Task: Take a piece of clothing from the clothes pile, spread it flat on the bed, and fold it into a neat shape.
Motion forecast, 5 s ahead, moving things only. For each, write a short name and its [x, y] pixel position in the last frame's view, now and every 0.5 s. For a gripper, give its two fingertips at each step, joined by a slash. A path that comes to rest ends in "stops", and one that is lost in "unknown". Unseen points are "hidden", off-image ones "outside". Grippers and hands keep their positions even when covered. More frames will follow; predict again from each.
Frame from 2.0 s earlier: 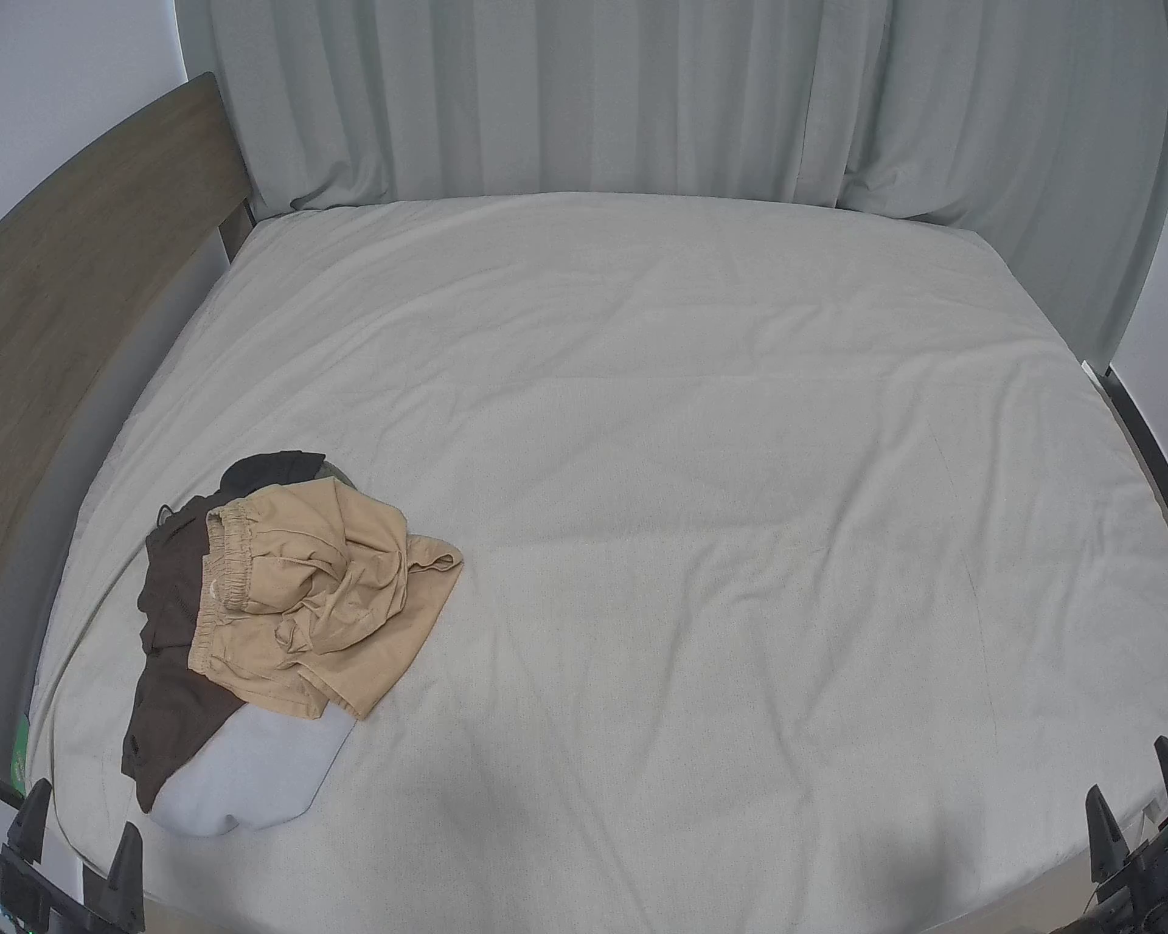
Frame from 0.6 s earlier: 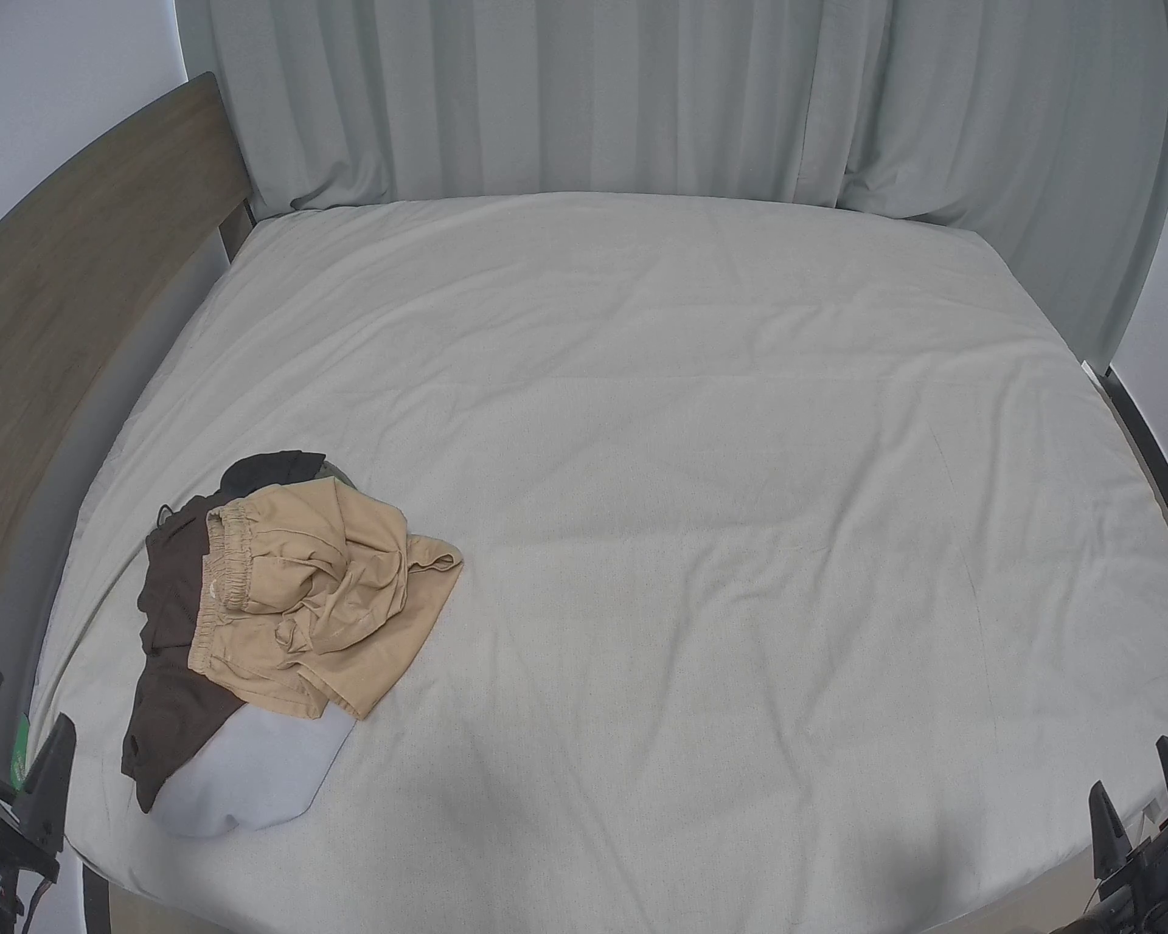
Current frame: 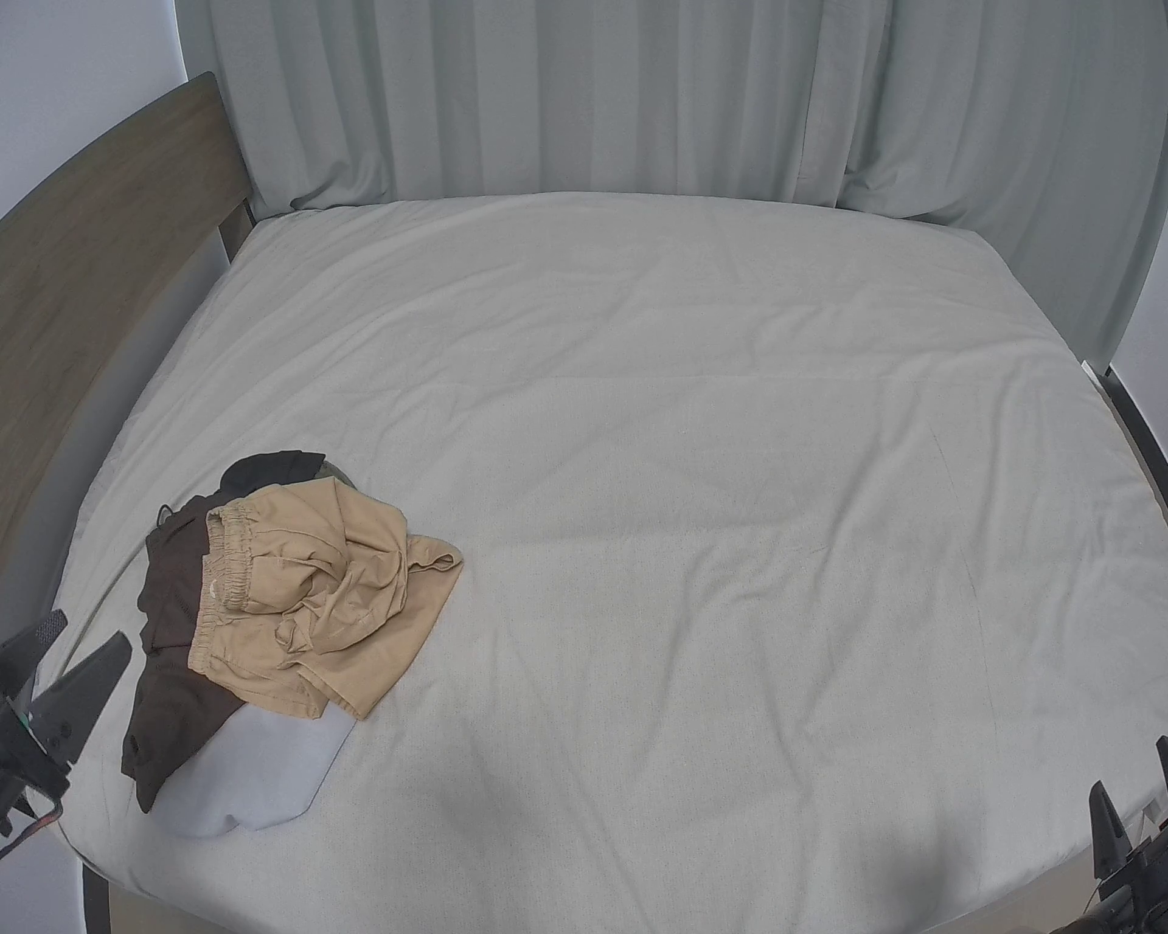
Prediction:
robot's left gripper: [66, 618]/[125, 643] [144, 608]/[206, 625] [159, 583]/[216, 581] [183, 577]/[240, 570] [212, 565]/[267, 558] [220, 566]/[274, 555] [228, 568]/[280, 557] [256, 559]/[283, 552] [280, 571]/[283, 571] [290, 561]/[293, 561] [318, 559]/[321, 559]

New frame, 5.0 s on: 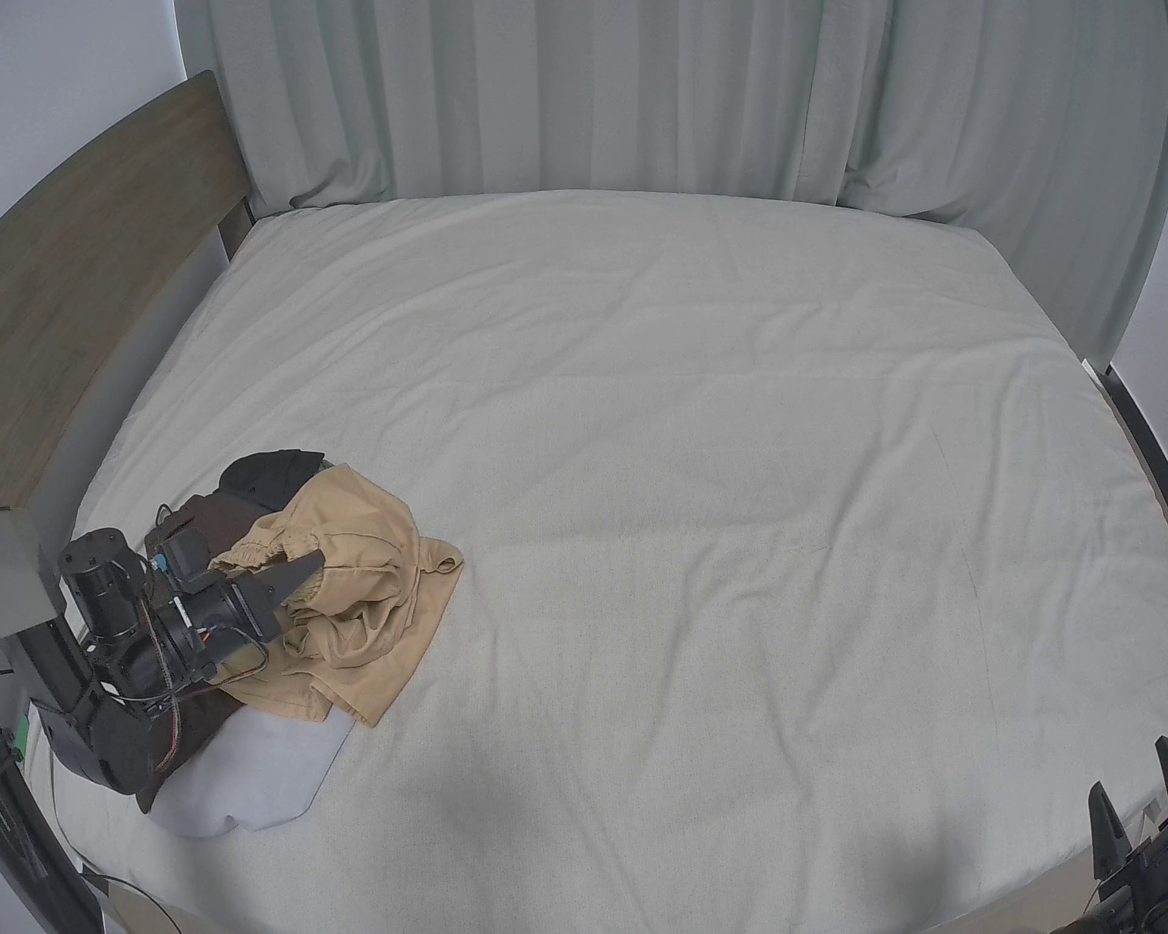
tan drawstring shorts: [332, 597] [343, 600] [371, 605] [408, 604] [449, 603] [480, 584] [489, 527] [480, 571] [493, 608] [568, 632] [713, 618]
robot's left gripper: [318, 559]/[321, 559] [346, 577]/[348, 576] [367, 558]/[370, 557] [387, 519]/[390, 517] [415, 458]/[418, 454] [403, 377]/[404, 372] [343, 255]/[342, 247] [350, 360]/[349, 353] [388, 431]/[388, 425] [604, 517]/[607, 512] [996, 453]/[1001, 447]

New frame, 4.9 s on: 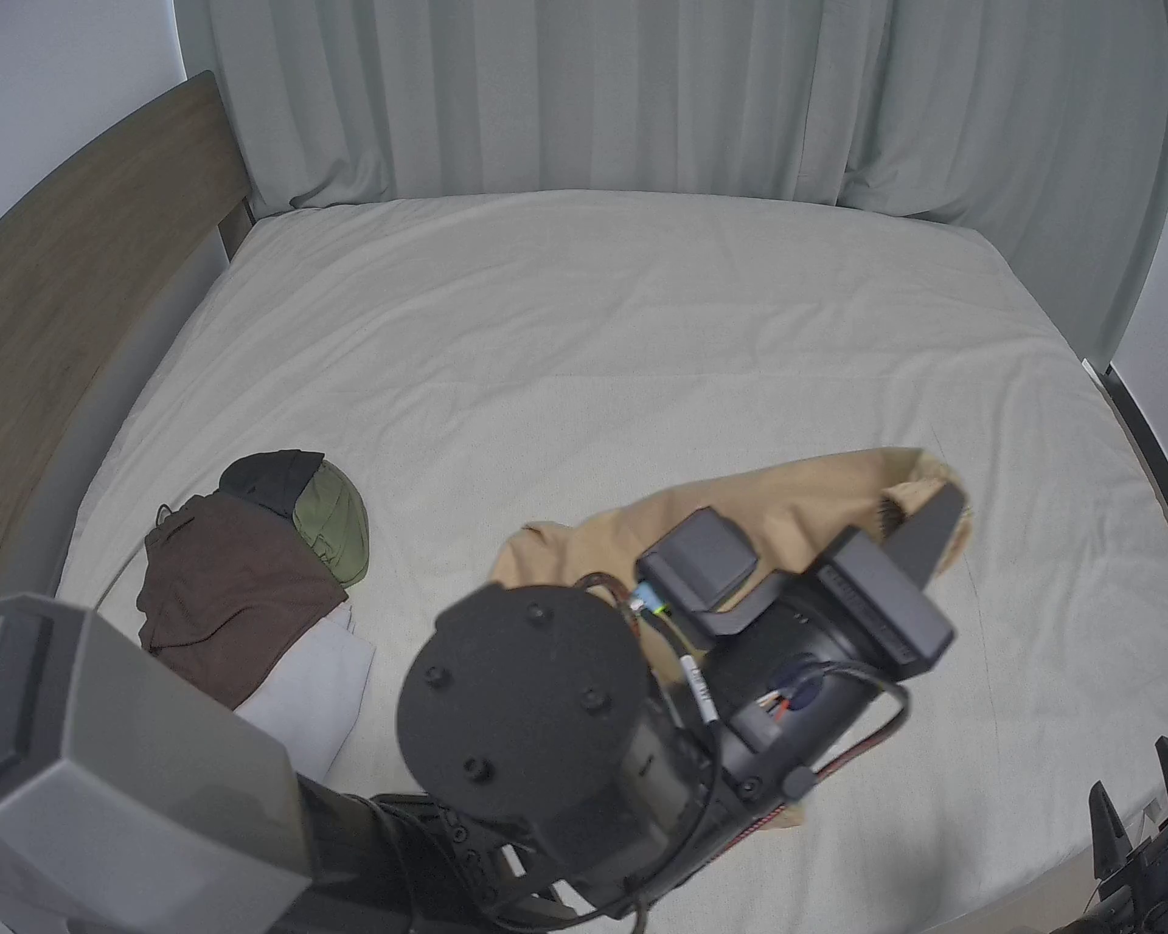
tan drawstring shorts: [715, 607] [705, 658] [672, 702] [642, 713] [623, 707] [608, 702] [612, 707] stops
robot's left gripper: [949, 496]/[954, 491] [779, 366]/[782, 358] [595, 544]/[599, 541] [484, 540]/[488, 537] [423, 531]/[427, 530] [391, 543]/[395, 544] [414, 558]/[419, 559] [417, 565]/[421, 566] [419, 561]/[423, 562] [419, 563]/[423, 564] [427, 567]/[431, 568]
robot's right gripper: [1099, 783]/[1160, 739] [1099, 783]/[1160, 739] [1099, 783]/[1160, 739] [1099, 783]/[1160, 739] [1098, 783]/[1160, 739] [1098, 783]/[1160, 739] [1098, 784]/[1160, 739] [1096, 786]/[1159, 738] [1092, 790]/[1158, 737] [1092, 791]/[1158, 737] outside

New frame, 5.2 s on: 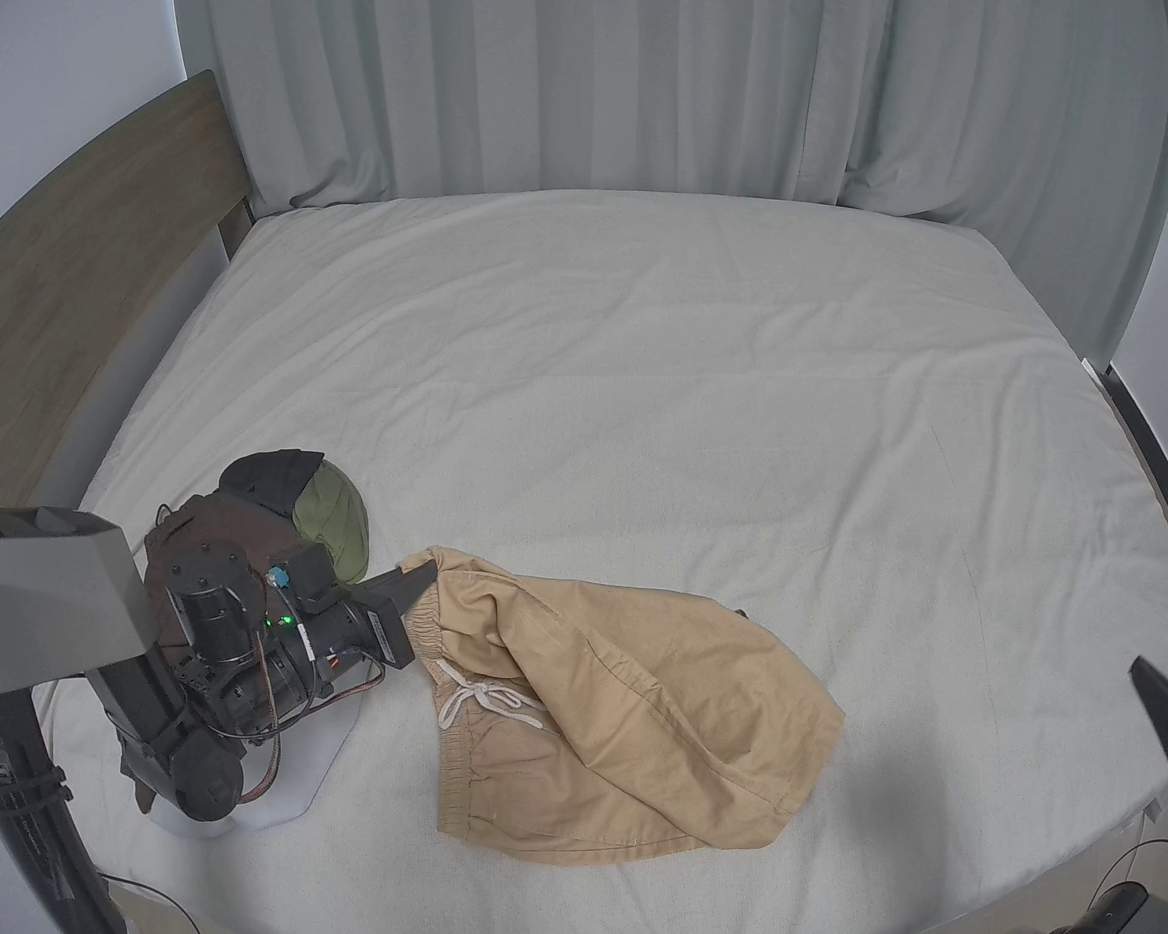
robot's right gripper: [1140, 657]/outside [980, 720]/[1022, 654] [906, 745]/[948, 680] [851, 742]/[895, 691] [812, 790]/[862, 751] [798, 822]/[851, 788] [771, 813]/[826, 794] [748, 792]/[802, 781] [732, 795]/[783, 784] [738, 813]/[775, 789] [746, 792]/[782, 769]

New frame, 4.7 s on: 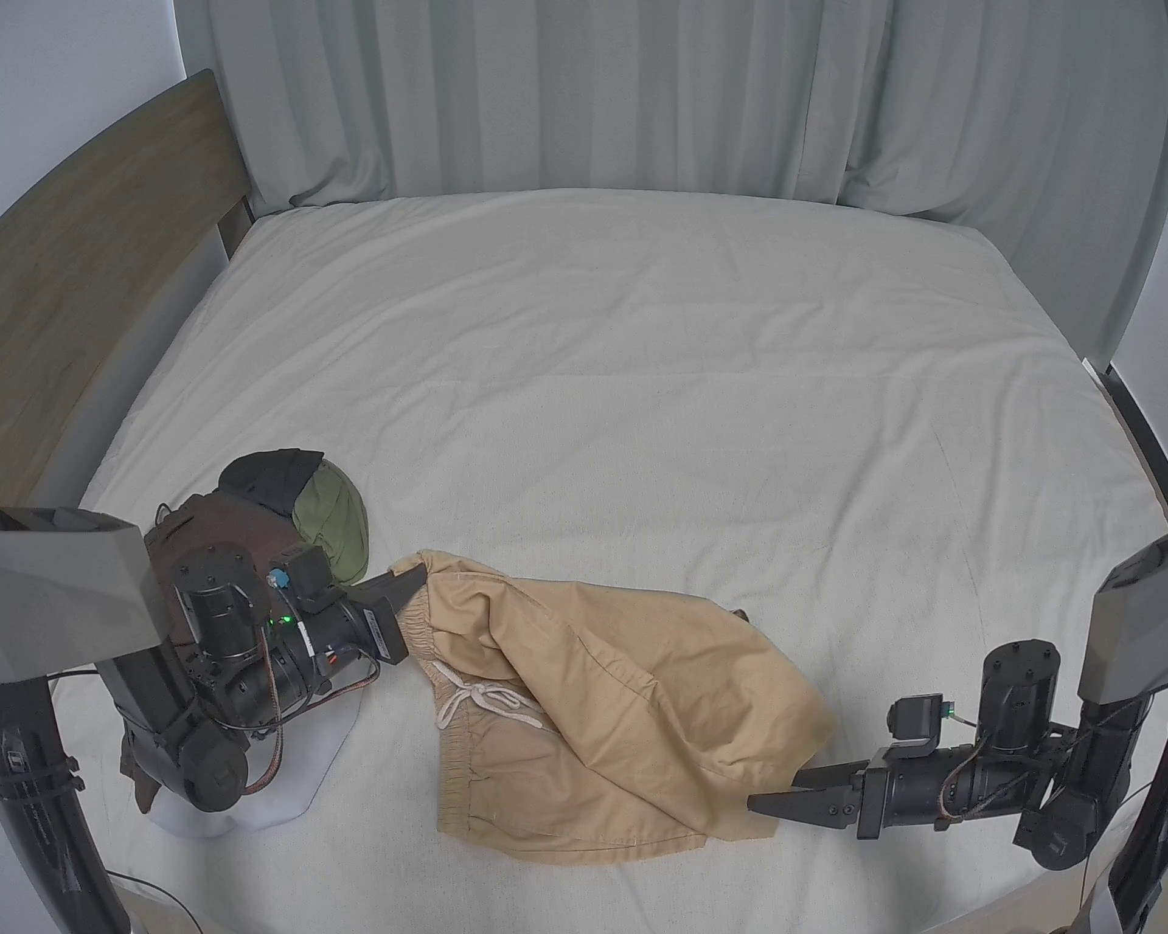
tan drawstring shorts: [611, 710] [611, 710] [610, 710] [602, 702] [600, 700] [601, 702] [602, 704] [600, 702] [599, 699] [600, 694] [604, 679]
robot's left gripper: [420, 572]/[424, 573] [420, 572]/[424, 572] [420, 572]/[424, 572] [420, 572]/[424, 573] [420, 572]/[424, 573] [420, 572]/[424, 573] [420, 574]/[425, 574] [420, 573]/[424, 573] [421, 561]/[425, 562] [420, 548]/[425, 548] [410, 524]/[414, 525]
robot's right gripper: [750, 799]/[785, 775] [740, 799]/[777, 776] [745, 793]/[761, 785] [790, 708]/[791, 707] [798, 691]/[801, 691] [751, 719]/[790, 705] [716, 715]/[764, 708] [729, 704]/[749, 702] [740, 644]/[743, 644] [745, 654]/[747, 654] [755, 584]/[757, 584]

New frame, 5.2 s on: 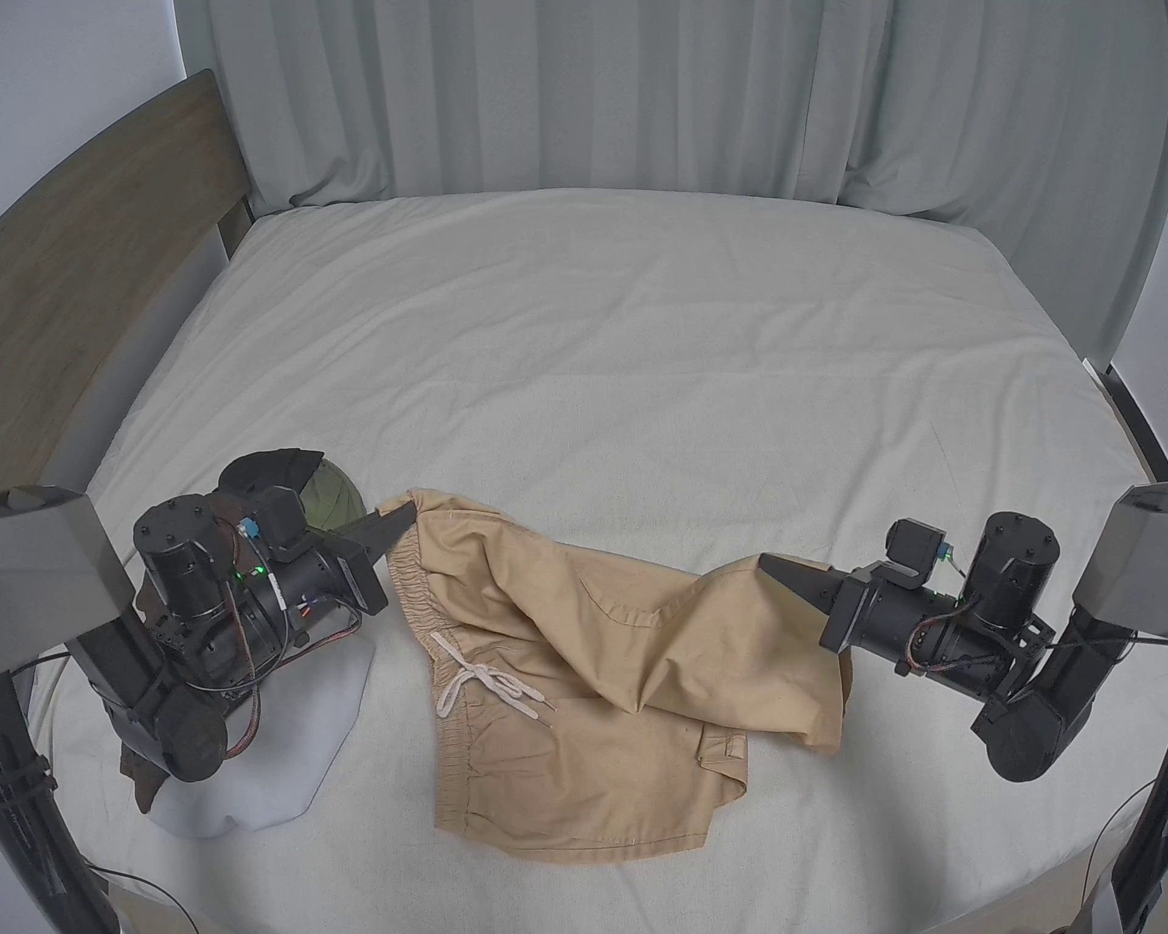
tan drawstring shorts: [606, 669] [605, 659] [605, 649] [604, 638] [604, 631] [604, 624] [604, 617] [604, 614] [605, 611] stops
robot's left gripper: [410, 511]/[414, 511] [394, 498]/[398, 499] [379, 487]/[383, 488] [368, 480]/[372, 481] [359, 478]/[363, 478] [352, 477]/[356, 477] [347, 476]/[351, 476] [342, 474]/[345, 474] [342, 475]/[345, 475] [343, 475]/[347, 475] [356, 476]/[360, 477]
robot's right gripper: [763, 556]/[765, 556] [772, 536]/[774, 536] [797, 507]/[799, 506] [819, 481]/[821, 481] [831, 468]/[833, 468] [840, 463]/[842, 463] [855, 457]/[857, 457] [861, 454]/[862, 454] [865, 453]/[867, 453] [865, 453]/[866, 453] [852, 429]/[854, 429]

